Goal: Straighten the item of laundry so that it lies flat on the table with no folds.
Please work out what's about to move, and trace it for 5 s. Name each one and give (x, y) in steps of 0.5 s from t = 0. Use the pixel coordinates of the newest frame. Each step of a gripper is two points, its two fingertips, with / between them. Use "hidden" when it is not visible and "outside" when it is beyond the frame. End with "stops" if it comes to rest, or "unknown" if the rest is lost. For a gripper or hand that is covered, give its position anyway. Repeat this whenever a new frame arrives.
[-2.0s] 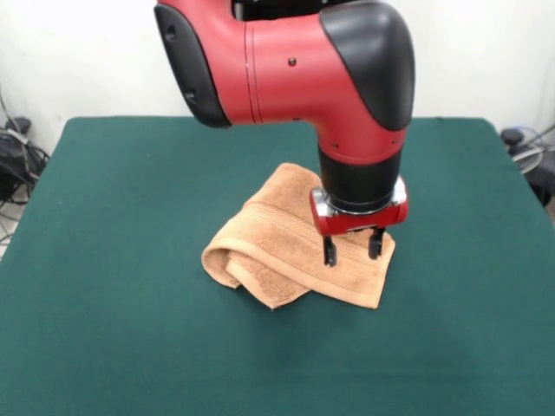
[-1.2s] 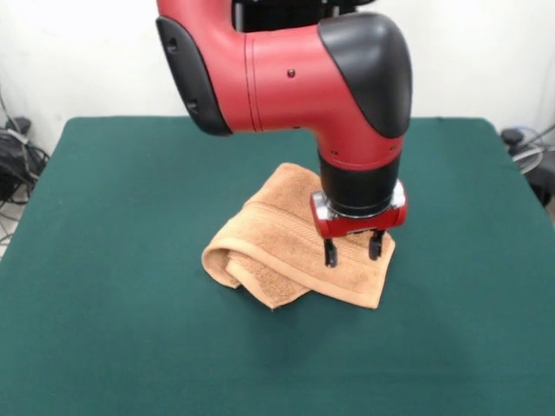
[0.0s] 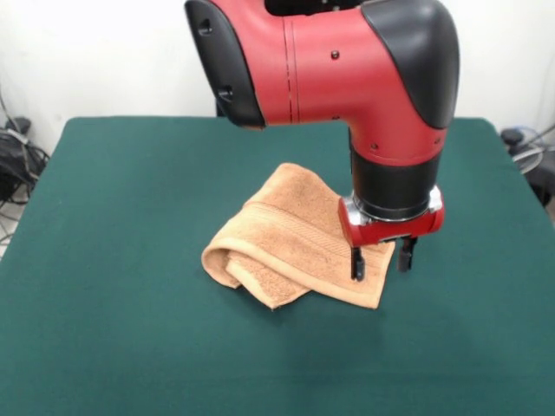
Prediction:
gripper: (400, 271)/(367, 279) (400, 271)/(367, 279) (400, 271)/(367, 279) (399, 275)/(367, 283) (398, 276)/(368, 283) (398, 276)/(368, 283) (416, 273)/(385, 282) (424, 272)/(394, 281) (425, 273)/(395, 281) (415, 274)/(384, 282) (400, 279)/(368, 286)

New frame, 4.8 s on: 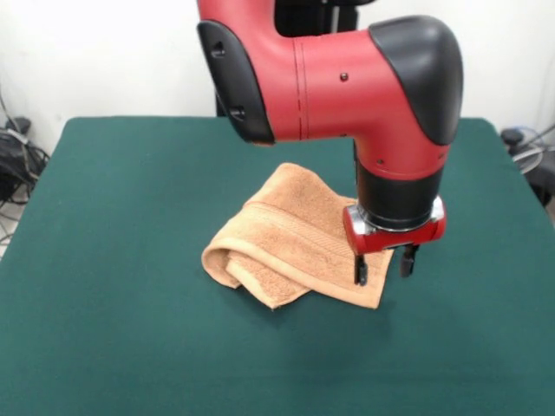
gripper: (403, 276)/(371, 283) (400, 282)/(368, 290) (400, 283)/(368, 290) (399, 285)/(368, 293) (398, 289)/(367, 296) (398, 289)/(367, 296) (398, 290)/(367, 297) (391, 292)/(369, 297) (378, 297)/(378, 297) (398, 294)/(373, 299) (403, 292)/(372, 300)

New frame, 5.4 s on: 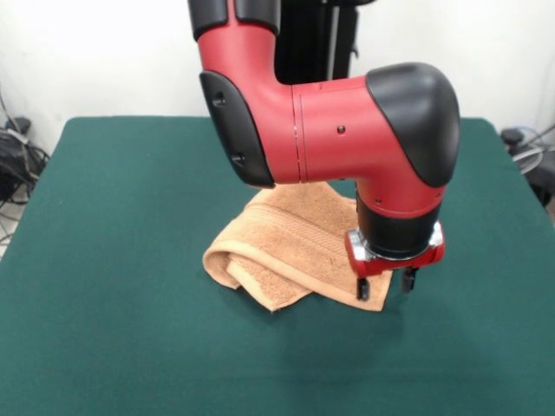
gripper: (403, 292)/(372, 299) (403, 292)/(372, 299) (393, 294)/(361, 301) (373, 304)/(348, 309) (359, 311)/(359, 311) (365, 311)/(351, 314) (375, 309)/(341, 315) (363, 298)/(330, 303) (349, 293)/(316, 298) stops

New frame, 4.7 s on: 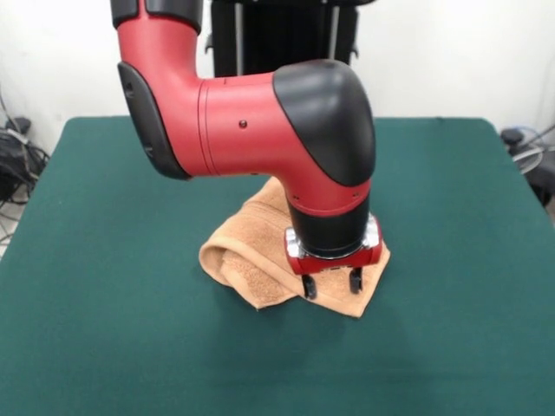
gripper: (352, 291)/(319, 297) (353, 294)/(320, 300) (353, 294)/(321, 300) (333, 300)/(333, 300) (333, 300)/(333, 300) (363, 296)/(331, 302) (364, 291)/(332, 298) (376, 249)/(343, 256) (381, 226)/(347, 234) (377, 223)/(345, 231) (374, 217)/(343, 224)

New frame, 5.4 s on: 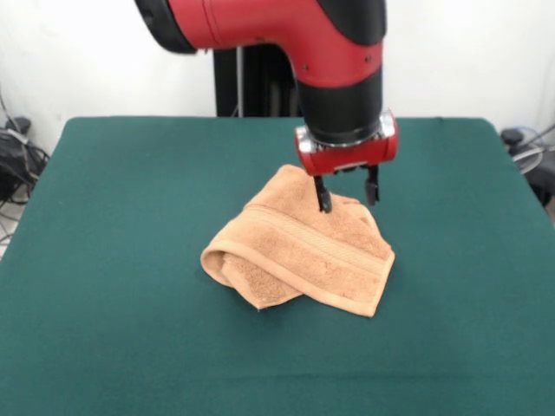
gripper: (370, 205)/(337, 212) (357, 190)/(321, 197) (332, 190)/(296, 196) (302, 191)/(267, 196) (301, 178)/(269, 184) (309, 176)/(278, 182) (321, 194)/(291, 200) (330, 200)/(301, 207) (331, 201)/(303, 209) (335, 208)/(307, 216) (342, 215)/(314, 223)

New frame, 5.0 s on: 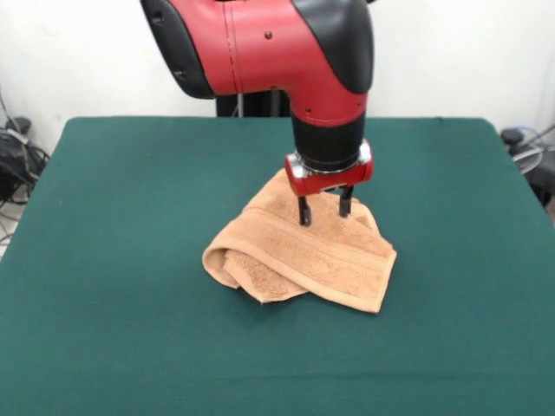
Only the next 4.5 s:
orange towel: (301, 244) (301, 244) (301, 244) (300, 244) (300, 243) (297, 241) (297, 232) (301, 227) (316, 217) (326, 209)
gripper: (342, 215)/(314, 223) (342, 217)/(314, 224) (338, 218)/(316, 224) (327, 224)/(327, 224) (327, 223)/(327, 223) (324, 199)/(324, 199) (319, 178)/(319, 178) (324, 168)/(324, 168) (338, 148)/(338, 148) (346, 134)/(346, 134)

